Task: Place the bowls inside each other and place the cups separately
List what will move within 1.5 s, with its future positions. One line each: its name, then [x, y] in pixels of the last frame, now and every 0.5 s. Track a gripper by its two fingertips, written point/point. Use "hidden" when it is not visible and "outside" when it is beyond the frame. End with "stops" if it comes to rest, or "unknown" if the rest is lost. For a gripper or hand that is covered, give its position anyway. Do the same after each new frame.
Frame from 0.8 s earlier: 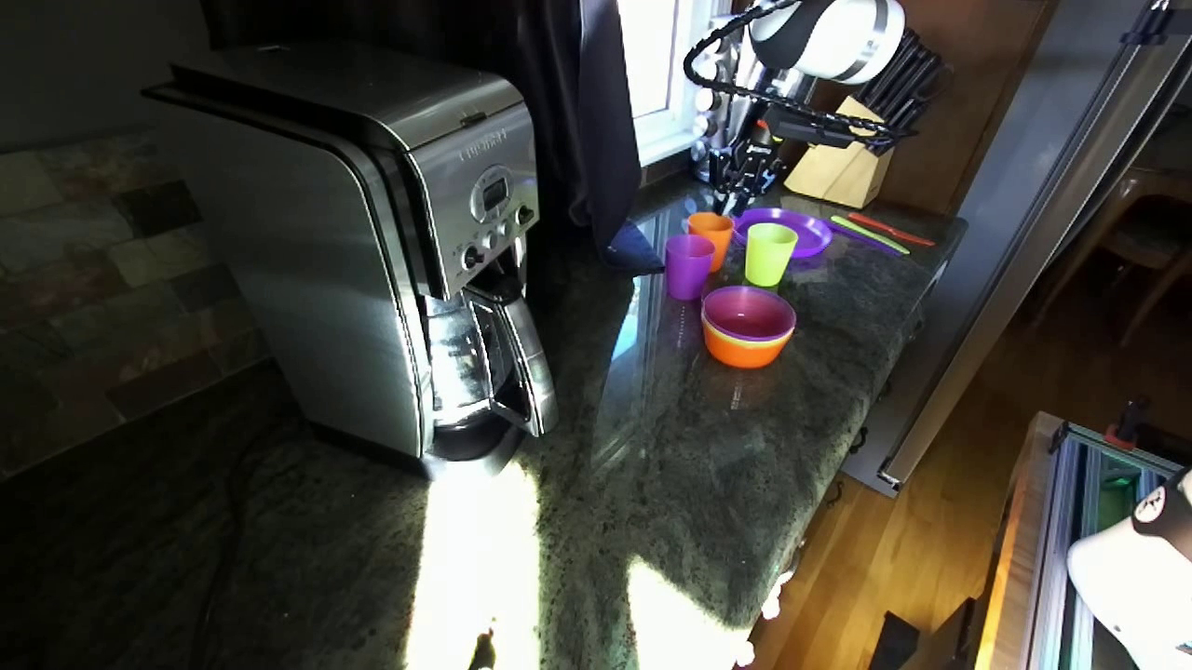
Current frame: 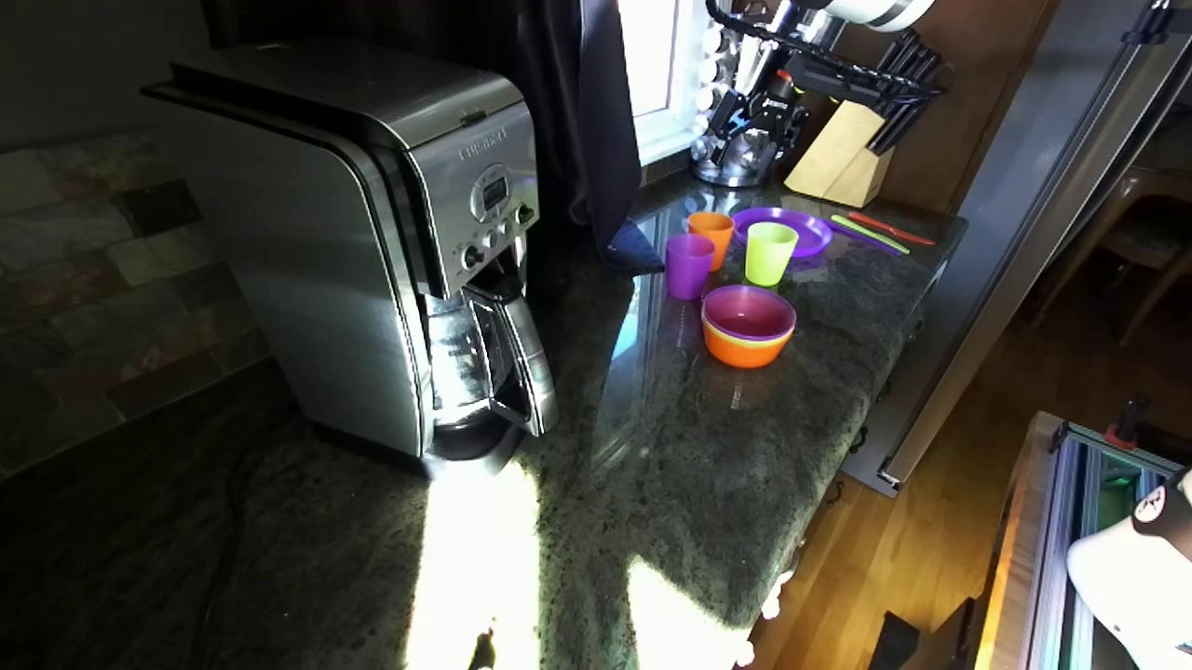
gripper: [760, 172]/[717, 166] [790, 158]/[745, 156] [814, 158]/[769, 159] [827, 158]/[782, 162]

